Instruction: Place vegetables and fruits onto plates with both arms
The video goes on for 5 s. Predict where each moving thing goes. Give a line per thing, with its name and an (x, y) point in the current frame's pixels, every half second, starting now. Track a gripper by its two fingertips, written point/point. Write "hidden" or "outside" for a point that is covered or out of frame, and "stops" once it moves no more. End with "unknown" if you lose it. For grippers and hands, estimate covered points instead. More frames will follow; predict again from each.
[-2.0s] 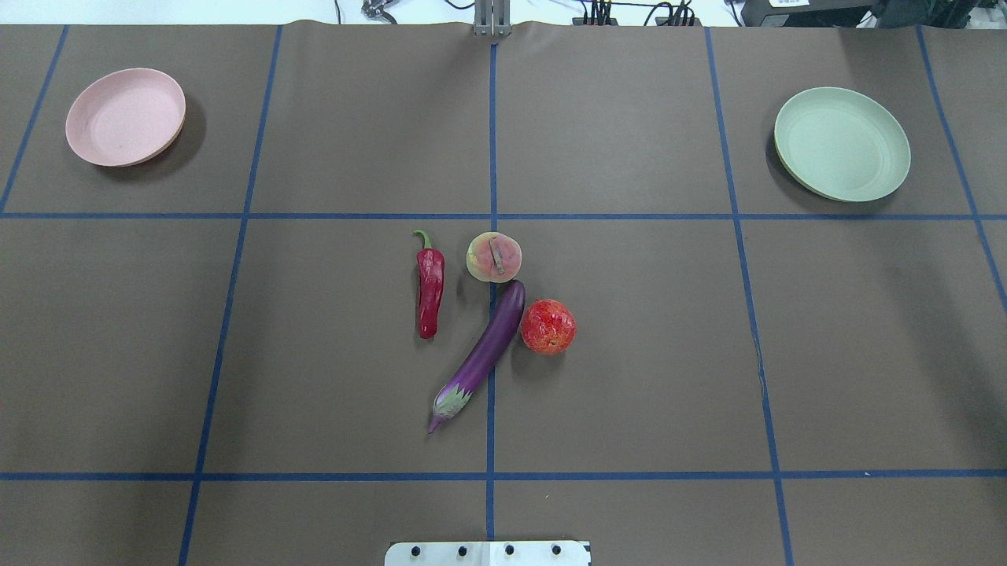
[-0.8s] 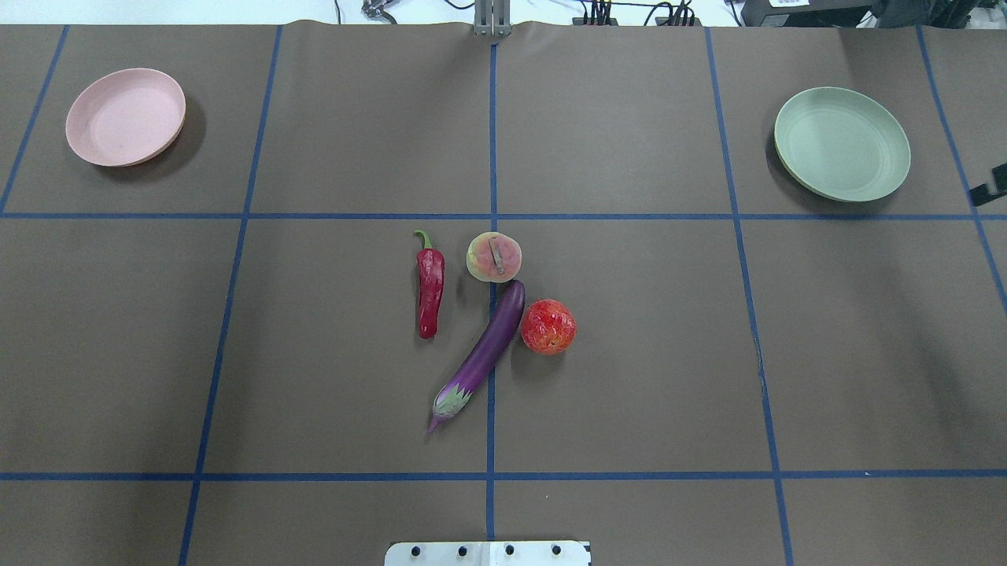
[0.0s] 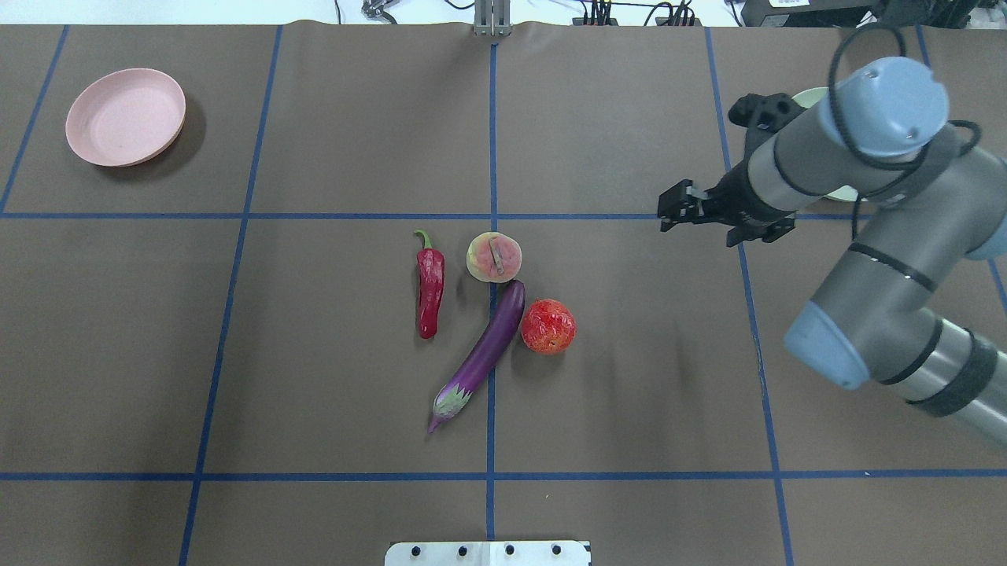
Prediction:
red pomegranate: (548, 327) (548, 327) (548, 327) (548, 327) (548, 327) (544, 325) (553, 285) (652, 219) (753, 154) (802, 140) (820, 158)
robot's right gripper: (669, 225)/(729, 238) (568, 258)/(629, 272) (536, 284)/(596, 295) (520, 305)/(579, 317) (516, 319)/(575, 329) (522, 314)/(575, 322) (538, 269)/(584, 277) (618, 167)/(666, 171) (737, 125)/(782, 122) (814, 132)/(855, 125) (778, 122)/(832, 120)

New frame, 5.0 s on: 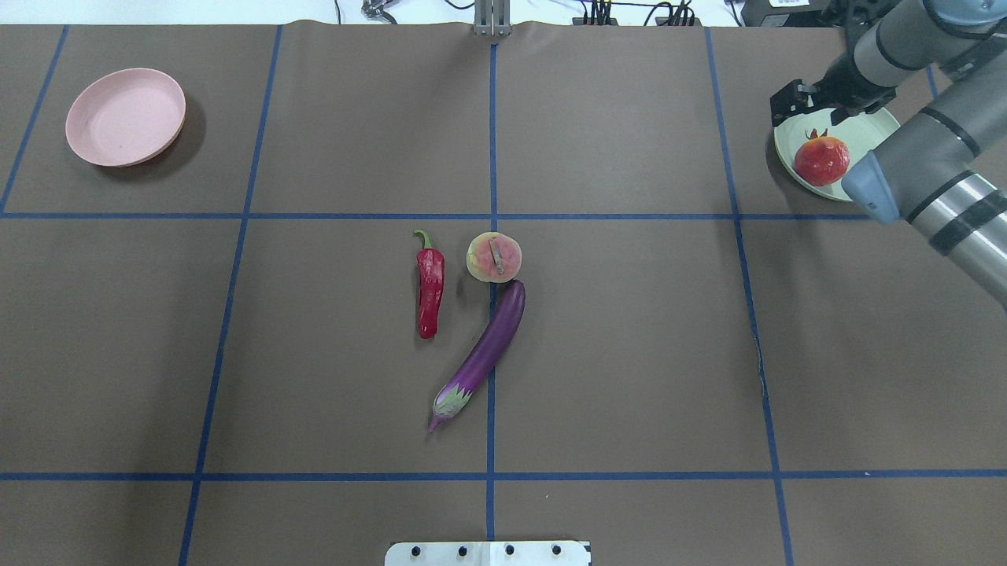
red pomegranate: (821, 159) (806, 143) (806, 143) (806, 143) (806, 143) (806, 143) (806, 143) (806, 143) hidden (806, 143) (806, 143)
yellow-pink peach: (494, 256) (494, 256) (494, 256) (494, 256) (494, 256) (492, 256) (485, 253) (512, 200) (652, 126) (823, 94) (884, 116)
robot's right gripper: (771, 121)/(826, 120) (609, 130)/(663, 146) (499, 179)/(555, 198) (479, 223)/(536, 236) (472, 247)/(528, 256) (470, 257)/(526, 264) (466, 253)/(513, 260) (493, 202)/(540, 210) (630, 125)/(678, 127) (806, 93)/(853, 87) (884, 121)/(924, 113)

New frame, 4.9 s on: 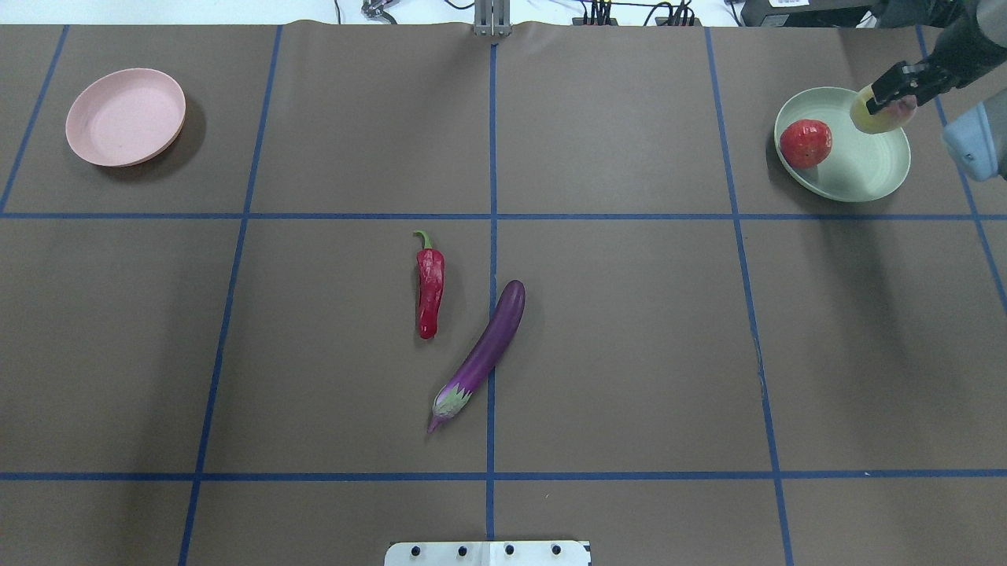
yellow-pink peach: (883, 109) (889, 134) (891, 148) stops
robot's left gripper: outside outside outside outside outside (77, 163)/(124, 178) (174, 191)/(226, 199) (281, 243)/(333, 246) (371, 267)/(428, 264) (412, 270)/(463, 266) (415, 269)/(447, 267)
robot's right gripper: (874, 109)/(916, 102) (889, 138)/(927, 130) (874, 133)/(922, 124) (863, 118)/(912, 110) (872, 128)/(922, 119) (884, 136)/(933, 128) (943, 151)/(995, 145) outside outside stops

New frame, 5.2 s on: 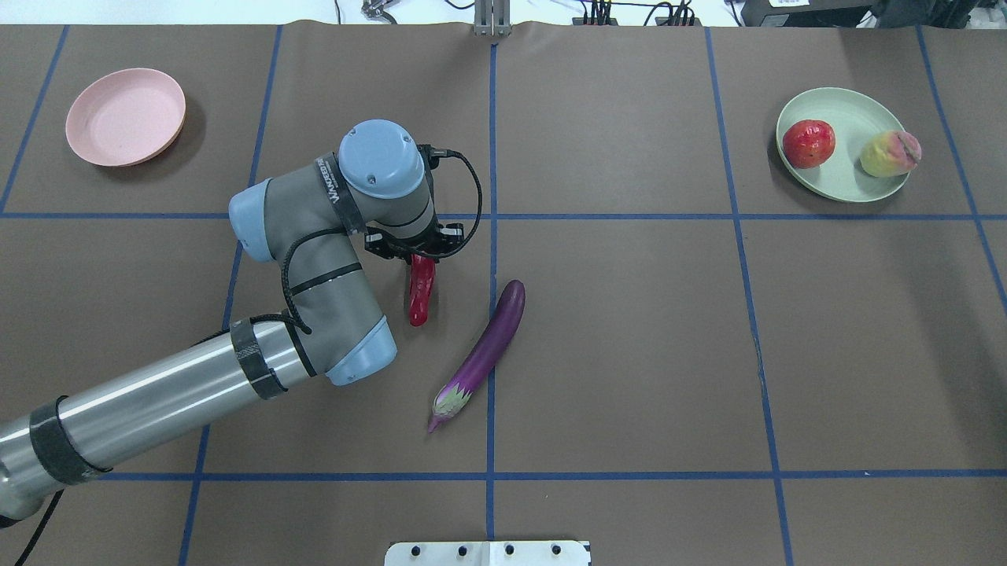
red chili pepper: (422, 274) (368, 202) (226, 109) (140, 95) (140, 123) (140, 123) hidden (140, 123) stops
purple eggplant: (481, 355) (481, 355) (481, 355) (481, 355) (481, 355) (481, 355) (481, 355) (481, 355) (472, 343) (438, 301) (404, 260)
robot's left gripper: (413, 259)/(436, 258) (363, 187)/(386, 190) (233, 102)/(253, 114) (148, 75)/(167, 91) (125, 66)/(163, 95) (157, 63)/(210, 84) (293, 136)/(344, 151) (410, 239)/(462, 254) (476, 311)/(526, 328) (484, 325)/(514, 336) (463, 288)/(486, 296)

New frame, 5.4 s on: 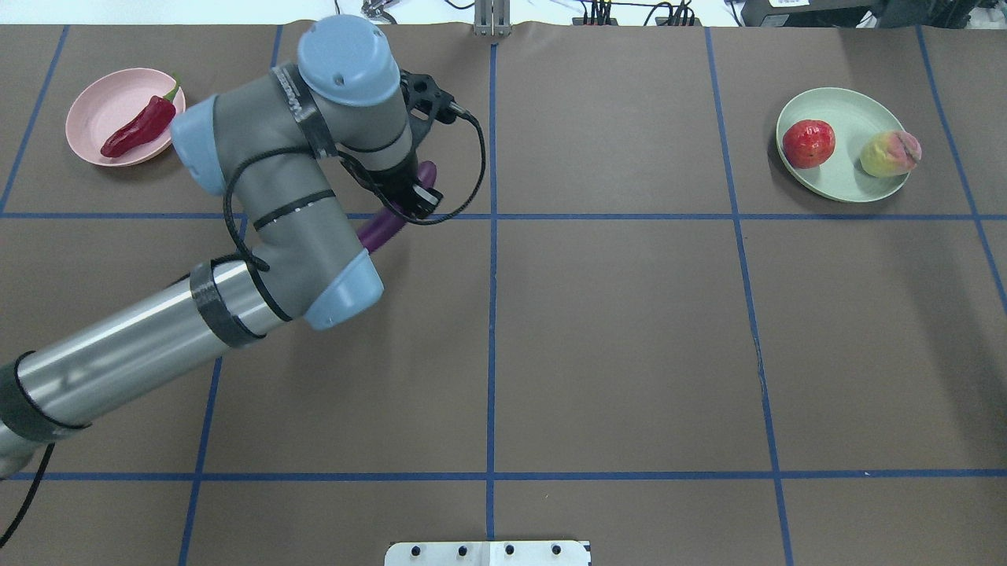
purple eggplant: (379, 230) (240, 154) (100, 78) (57, 102) (63, 110) (80, 130) stops
robot's left gripper: (394, 205)/(414, 217) (252, 104)/(270, 119) (121, 61)/(140, 76) (76, 87)/(96, 100) (86, 95)/(111, 111) (79, 79)/(128, 110) (65, 73)/(117, 100) outside/(12, 122) outside outside outside

